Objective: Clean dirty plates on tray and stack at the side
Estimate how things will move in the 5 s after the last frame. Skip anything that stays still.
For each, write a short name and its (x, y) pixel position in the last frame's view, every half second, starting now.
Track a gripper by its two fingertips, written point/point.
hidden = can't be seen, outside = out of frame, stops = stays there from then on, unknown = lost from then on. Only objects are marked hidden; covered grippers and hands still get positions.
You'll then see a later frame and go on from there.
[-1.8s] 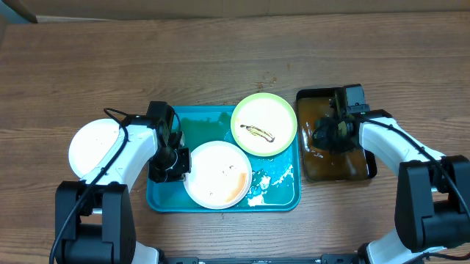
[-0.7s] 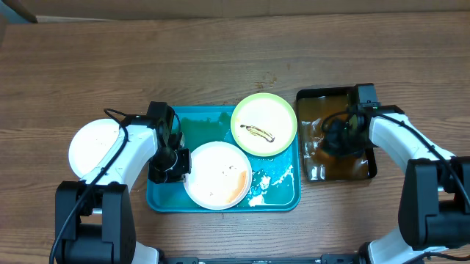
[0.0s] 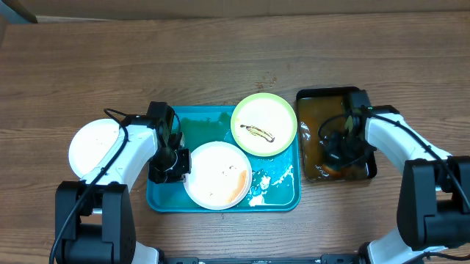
white plate: (218, 175) (218, 175) (218, 175) (218, 175) (218, 175) (218, 175) (218, 175) (219, 175) (231, 165) (234, 162) (234, 162)
yellow-green plate: (264, 124) (264, 124) (264, 124) (264, 124) (264, 124) (264, 124) (264, 124) (264, 124) (263, 108) (263, 104) (263, 104)
green and yellow sponge: (334, 163) (333, 160) (330, 154) (305, 141) (242, 157) (219, 170) (210, 176) (211, 182) (221, 173) stops
robot's left gripper: (182, 180)/(182, 180) (182, 180)/(182, 180) (182, 180)/(182, 180) (182, 178)/(182, 178) (182, 178)/(183, 178) (182, 178)/(183, 178) (182, 178)/(183, 178) (182, 178)/(183, 178) (182, 177)/(184, 177) (186, 165)/(200, 162) (195, 158)/(204, 157)
robot's right gripper: (337, 162)/(337, 162) (332, 156)/(332, 156) (335, 158)/(335, 158) (307, 136)/(307, 136) (236, 164)/(236, 164) (215, 178)/(215, 178) (213, 177)/(213, 177) (212, 185)/(212, 185) (228, 172)/(228, 172) (225, 176)/(225, 176) (225, 176)/(225, 176)

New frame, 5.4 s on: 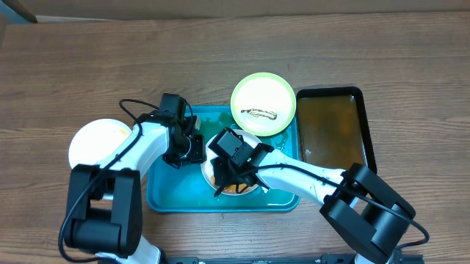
white plate: (234, 162) (234, 161) (234, 159) (231, 160) (223, 161) (212, 149) (195, 117) (192, 105) (196, 108) (194, 107) (178, 111)
yellow-green plate: (263, 104) (263, 103) (264, 101) (264, 99) (264, 94) stops
green and yellow sponge: (222, 172) (229, 168) (244, 162) (264, 161) (292, 149) (315, 140) (330, 135) stops
robot's left gripper: (196, 160)/(204, 159) (202, 162)/(202, 162) (201, 165)/(201, 165) (199, 165)/(199, 165) (188, 161)/(188, 161) (175, 155)/(175, 155) (158, 117)/(159, 117) (167, 105)/(167, 105) (179, 103)/(179, 103) (176, 102)/(176, 102) (170, 104)/(170, 104)
robot's right gripper: (225, 176)/(225, 176) (229, 175)/(229, 175) (252, 159)/(252, 159) (255, 170)/(255, 170) (271, 150)/(271, 150) (331, 138)/(331, 139) (335, 135)/(335, 135) stops

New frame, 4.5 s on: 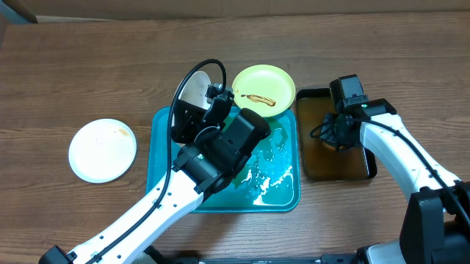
white plate: (194, 107) (177, 111) (141, 121) (101, 134) (101, 148) stops
green and yellow sponge: (330, 136) (330, 136) (330, 136) (330, 136) (330, 136) (325, 136) (322, 141) (321, 138) (322, 142) (330, 134) (335, 132)
robot's left gripper: (176, 102)/(176, 102) (167, 104)/(168, 104) (102, 122)/(102, 122) (58, 146)/(58, 146) (63, 159)/(78, 145) (127, 139)/(144, 129) (168, 138)/(187, 135) (175, 133)/(195, 131) (185, 98)/(213, 100) (190, 74)/(220, 77) (218, 66)/(242, 71)
robot's right gripper: (337, 136)/(337, 136) (337, 136)/(337, 137) (337, 136)/(337, 136) (337, 138)/(338, 138) (337, 139)/(338, 139) (328, 137)/(328, 137) (322, 145)/(323, 145) (324, 133)/(325, 133) (323, 146)/(324, 146) (331, 123)/(331, 123) (339, 136)/(339, 136)

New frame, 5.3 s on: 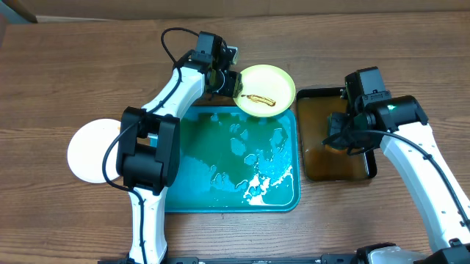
yellow-green plate: (264, 90) (259, 109) (257, 124) (255, 139) (254, 150) stops
green and yellow sponge: (336, 136) (328, 137) (303, 139) (277, 140) (254, 143) (236, 147) (234, 146) (235, 146) (239, 150) (245, 154) (264, 157)
robot's left gripper: (226, 85)/(240, 87) (230, 97)/(230, 97) (216, 109)/(216, 109) (222, 136)/(222, 136) (222, 144)/(222, 144) stops
robot's right gripper: (339, 138)/(339, 138) (339, 138)/(339, 138) (336, 134)/(336, 135) (295, 139)/(296, 139) (252, 146)/(252, 146) (235, 146)/(235, 146) (236, 147)/(236, 148) (238, 147)/(238, 147) (242, 152)/(242, 152) (251, 158)/(251, 158) (272, 161)/(273, 161)

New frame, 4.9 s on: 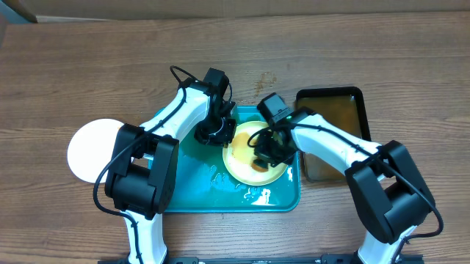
yellow-green plate: (256, 153) (256, 153) (256, 153) (255, 153) (255, 152) (243, 137) (220, 112) (208, 100) (205, 95) (204, 95) (192, 101)
green and yellow sponge: (262, 156) (273, 159) (264, 161) (265, 161) (273, 148) (320, 131) (337, 133) (335, 139) stops
robot's left gripper: (224, 146)/(224, 146) (224, 146)/(224, 146) (224, 146)/(224, 146) (223, 147)/(223, 147) (223, 147)/(223, 147) (213, 132)/(213, 132) (179, 103)/(179, 103) (182, 91)/(182, 91) (183, 88)/(183, 88) (183, 88)/(183, 88) (171, 94)/(171, 94)
robot's right gripper: (269, 160)/(269, 160) (280, 160)/(280, 160) (264, 162)/(264, 162) (266, 163)/(266, 163) (284, 146)/(284, 146) (329, 126)/(329, 126) (342, 136)/(342, 136) (341, 139)/(341, 139) (336, 143)/(336, 143) (324, 144)/(343, 147) (331, 123)/(354, 128)

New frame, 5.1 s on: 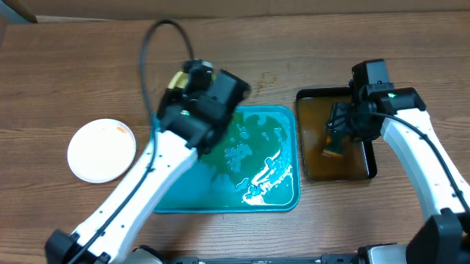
yellow-green plate: (189, 103) (151, 110) (125, 129) (105, 145) (101, 150) stops
robot's left gripper: (164, 96)/(164, 96) (109, 117)/(109, 117) (78, 141)/(78, 141) (58, 165)/(83, 144) (102, 134)/(136, 118) (116, 156)/(155, 146) (120, 169)/(163, 167) (122, 174)/(165, 172) stops
robot's right gripper: (333, 124)/(356, 129) (339, 126)/(364, 131) (336, 127)/(360, 131) (336, 126)/(360, 130) (321, 115)/(357, 116) (327, 132)/(365, 134) (340, 161)/(380, 162) (339, 162)/(380, 163) (351, 154)/(394, 151) (345, 146)/(388, 138) (333, 152)/(371, 147)

